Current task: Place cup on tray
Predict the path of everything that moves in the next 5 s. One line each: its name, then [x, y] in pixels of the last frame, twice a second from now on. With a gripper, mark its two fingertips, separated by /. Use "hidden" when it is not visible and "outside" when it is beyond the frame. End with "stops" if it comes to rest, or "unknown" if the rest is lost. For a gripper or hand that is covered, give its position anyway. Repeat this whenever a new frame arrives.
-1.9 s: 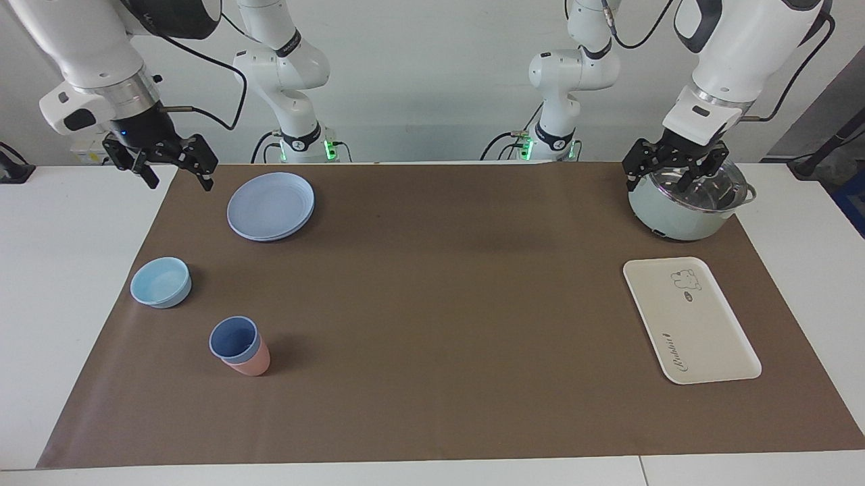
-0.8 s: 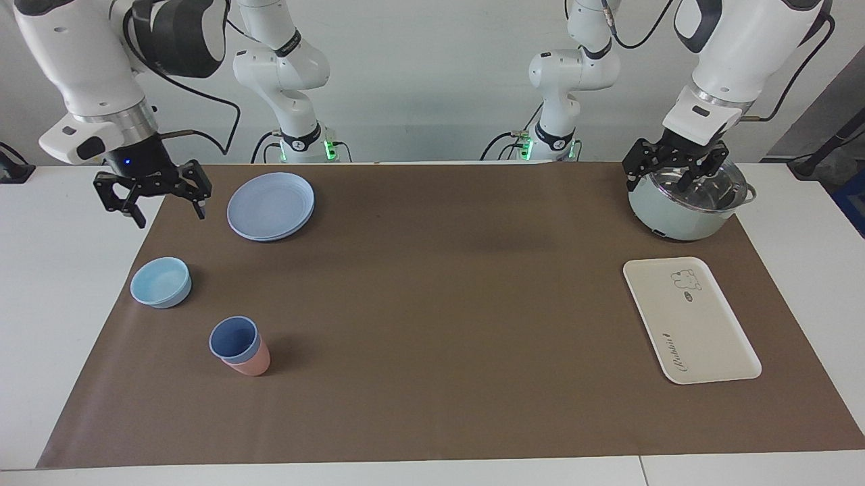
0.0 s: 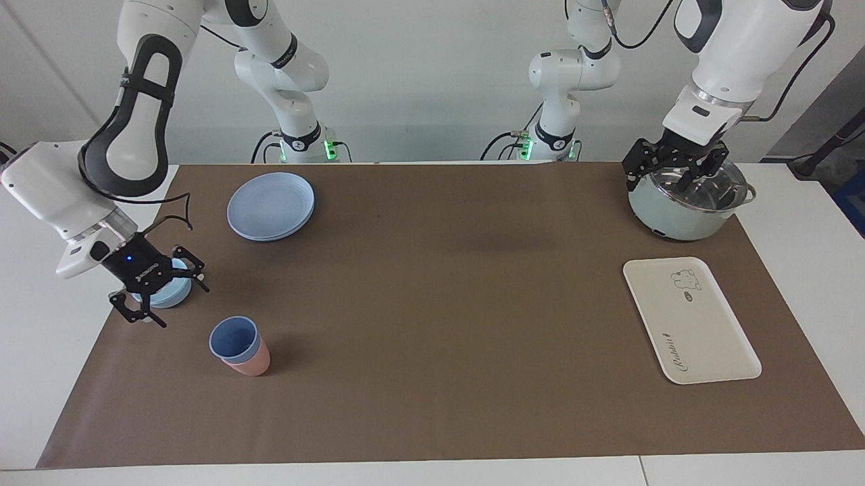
blue cup: [239, 344] [239, 344] [239, 344] [241, 345] [243, 347] [255, 322] [271, 288] [328, 256] [390, 232] [399, 234] [400, 234]
pink cup: [245, 351] [245, 351] [245, 351] [247, 352] [249, 352] [258, 329] [269, 297] [318, 263] [372, 239] [380, 241] [380, 242]
robot's left gripper: [633, 187]/[680, 188] [633, 187]/[680, 188] [633, 187]/[680, 188] [633, 187]/[680, 188] [632, 188]/[679, 188] [630, 188]/[676, 189] [600, 191]/[641, 195] [552, 205]/[581, 209] [481, 237]/[500, 241] [437, 242]/[455, 246] [417, 231]/[430, 235]
robot's right gripper: [165, 324]/[205, 292] [198, 353]/[231, 319] [217, 363]/[249, 328] [228, 370]/[260, 335] [237, 370]/[266, 337] [239, 371]/[268, 339] [237, 321]/[268, 289] [305, 280]/[332, 250] [371, 250]/[391, 224] [375, 256]/[396, 231] [375, 256]/[395, 231]

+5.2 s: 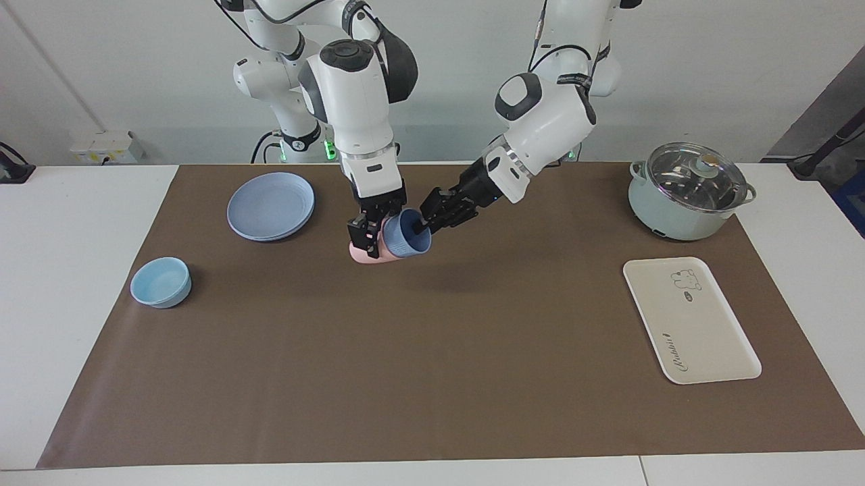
blue cup: [400, 234] [400, 233] [404, 231] [474, 235] [596, 270] [673, 278] [702, 283] [693, 285] stops
pink cup: [380, 242] [382, 243] [381, 243] [381, 244] [340, 280] [274, 310] [242, 330] [240, 345] [243, 344] [245, 339] [248, 338]
robot's left gripper: [415, 230]/[426, 233] [418, 232]/[421, 233] [423, 231]/[424, 232] [494, 232]/[497, 233] [621, 265]/[623, 265] [701, 271]/[704, 271] [721, 276]/[724, 276] [712, 277]/[714, 277] [707, 281]/[709, 280] [708, 280]/[732, 276] [707, 232]/[746, 232]
robot's right gripper: [375, 256]/[395, 231] [375, 256]/[396, 230] [375, 256]/[396, 231] [373, 259]/[394, 234] [331, 299]/[362, 272] [252, 329]/[287, 298] [228, 345]/[263, 318] [227, 360]/[259, 335] [229, 359]/[262, 334] [236, 349]/[268, 325] [226, 344]/[267, 316]

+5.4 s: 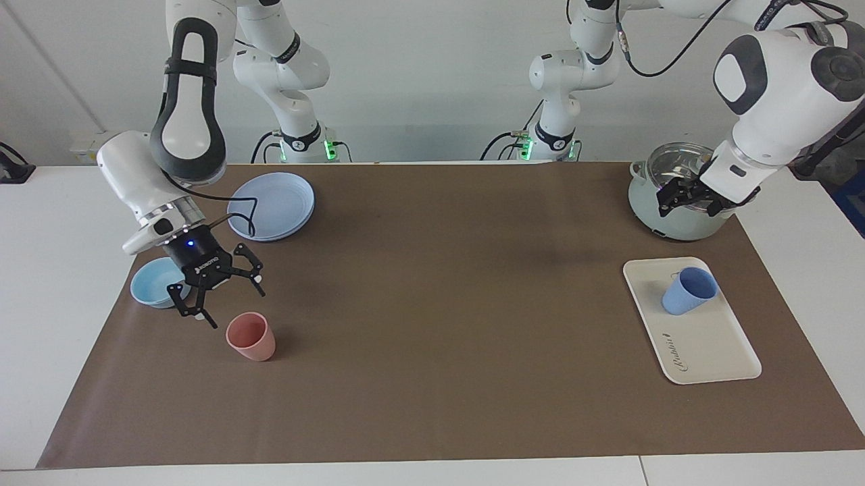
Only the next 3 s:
robot's left gripper: [665, 212]/[710, 211] [655, 169]/[702, 168] [641, 171]/[686, 171] [650, 189]/[697, 188] [647, 189]/[694, 188] [643, 191]/[689, 190] [638, 194]/[684, 193]
robot's right gripper: [219, 327]/[262, 298] [181, 279]/[230, 254] [183, 216]/[235, 214] [153, 166]/[203, 170] [169, 167]/[218, 169] stops

